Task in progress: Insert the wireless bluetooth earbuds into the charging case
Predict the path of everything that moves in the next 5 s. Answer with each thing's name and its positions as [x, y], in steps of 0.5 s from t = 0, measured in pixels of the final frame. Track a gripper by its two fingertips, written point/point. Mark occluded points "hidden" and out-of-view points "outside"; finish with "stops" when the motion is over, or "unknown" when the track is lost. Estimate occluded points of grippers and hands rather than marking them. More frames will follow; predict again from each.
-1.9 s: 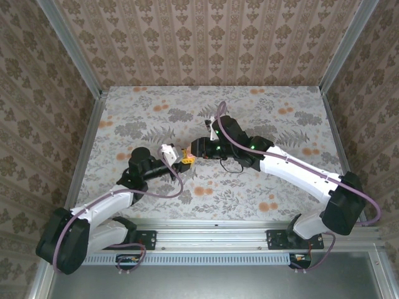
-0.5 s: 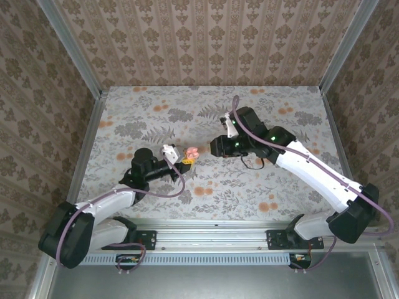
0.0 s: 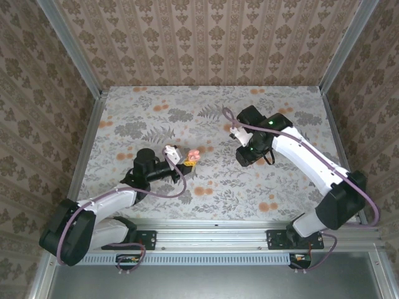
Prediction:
robot's right gripper: [242, 161]/[249, 157] [248, 164]/[254, 159] [250, 166]/[255, 161] [246, 162]/[251, 156] [245, 164]/[250, 160] [246, 164]/[249, 161] [247, 163]/[251, 160] [248, 163]/[250, 161] [248, 154]/[251, 153] [243, 158]/[246, 158] [236, 161]/[239, 161]

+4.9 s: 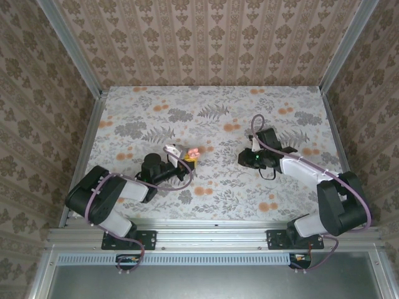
pink earbud: hidden hidden [199, 147] [197, 148] [197, 149] [196, 149] [196, 150] [196, 151] [195, 152] stops
robot's right gripper: [239, 160]/[242, 161] [219, 152]/[222, 153] [200, 142]/[203, 142] [198, 145]/[200, 145] [198, 147]/[200, 147] [198, 147]/[200, 147] [197, 149]/[200, 149] [198, 151]/[200, 151] [198, 151]/[201, 151] [202, 148]/[204, 148] [201, 152]/[203, 151]

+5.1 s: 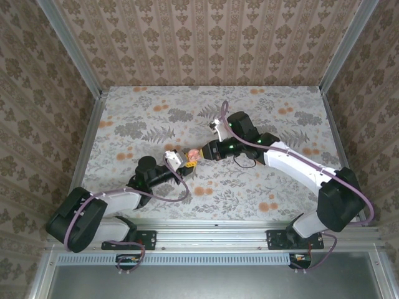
pink charging case: [193, 155] [193, 155] [193, 155] [193, 156] [194, 155] [195, 155] [198, 154] [202, 155] [204, 157] [206, 159] [206, 160]
pink earbud: [196, 155] [196, 155] [196, 155] [196, 156] [196, 156] [197, 156] [201, 156] [205, 157] [206, 159] [207, 159] hidden
robot's left gripper: [194, 158]/[196, 161] [194, 158]/[196, 161] [194, 158]/[196, 161] [194, 159]/[196, 162] [194, 159]/[196, 162] [195, 157]/[197, 161] [198, 157]/[200, 160] [204, 159]/[205, 163] [205, 159]/[207, 163] stops
robot's right gripper: [201, 154]/[203, 153] [200, 153]/[202, 153] [199, 155]/[201, 154] [198, 155]/[201, 154] [201, 150]/[207, 148] [214, 154]/[223, 147] [218, 166]/[222, 154] [213, 166]/[216, 148] [207, 172]/[207, 156] [209, 168]/[209, 153] [212, 166]/[211, 153]

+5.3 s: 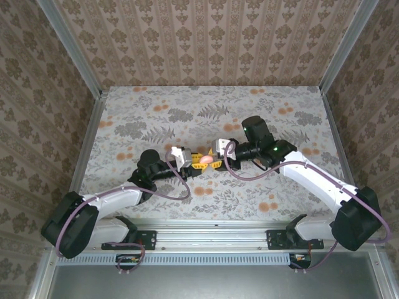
pink charging case: [206, 160] [206, 161] [221, 160] [242, 153] [258, 147] [258, 149] [259, 150] [259, 151] hidden hidden hidden
robot's left gripper: [207, 161]/[208, 164] [205, 157]/[208, 169] [192, 151]/[202, 164] [180, 153]/[194, 161] [183, 152]/[198, 158] [185, 151]/[199, 158] [185, 151]/[198, 157] [184, 148]/[198, 154] [173, 139]/[187, 141] [154, 136]/[170, 135] [152, 148]/[167, 146]
robot's right gripper: [210, 165]/[209, 155] [211, 162]/[211, 157] [226, 161]/[226, 157] [249, 153]/[251, 150] [259, 146]/[261, 144] [260, 149]/[262, 147] [261, 151]/[265, 147] [260, 148]/[265, 144] [248, 139]/[256, 136] [223, 150]/[234, 149] [227, 152]/[238, 154]

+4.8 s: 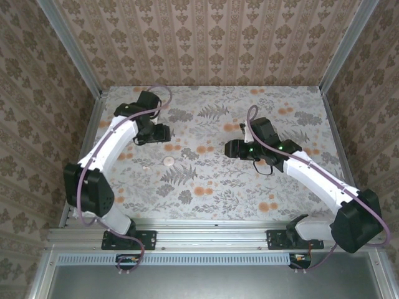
white round charging case: [169, 161] [169, 161] [169, 161] [170, 160] [174, 158] hidden hidden hidden hidden hidden [218, 156]
robot's left gripper: [151, 141]/[165, 139] [158, 154]/[172, 154] [161, 162]/[174, 163] [165, 163]/[175, 163] [171, 157]/[180, 159] [188, 164]/[193, 171] [194, 164]/[196, 174] [197, 164]/[199, 174] [199, 164]/[201, 174] [199, 163]/[202, 176] [198, 153]/[204, 171]
robot's right gripper: [226, 150]/[237, 151] [228, 154]/[238, 156] [227, 156]/[238, 158] [227, 157]/[237, 158] [224, 154]/[234, 156] [224, 150]/[229, 152] [212, 160]/[217, 162] [201, 166]/[208, 168] [197, 168]/[204, 171] [198, 169]/[201, 170] [217, 158]/[219, 157]

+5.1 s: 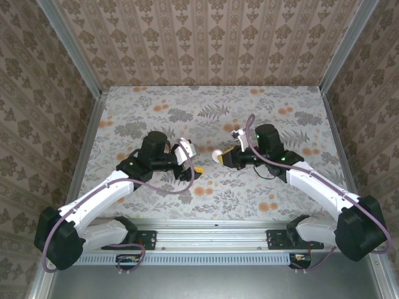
white round charging case: [218, 156] [216, 163] [215, 168] [214, 168] [212, 169] [207, 170] [204, 170] [206, 170] [207, 169] [209, 168] [210, 167]
robot's left gripper: [198, 153]/[204, 170] [205, 160]/[207, 175] [209, 162]/[210, 176] [211, 166]/[211, 176] [211, 169]/[211, 174] [202, 168]/[202, 171] [200, 171]/[200, 175] [201, 172]/[201, 175] [200, 163]/[202, 176] [204, 163]/[205, 176] [209, 163]/[209, 173]
robot's right gripper: [218, 158]/[220, 156] [219, 169]/[219, 164] [219, 171]/[218, 167] [217, 172]/[216, 168] [216, 174]/[215, 167] [220, 173]/[221, 158] [213, 177]/[212, 162] [208, 178]/[206, 169] [208, 171]/[208, 168] [215, 168]/[215, 165] [215, 169]/[214, 166]

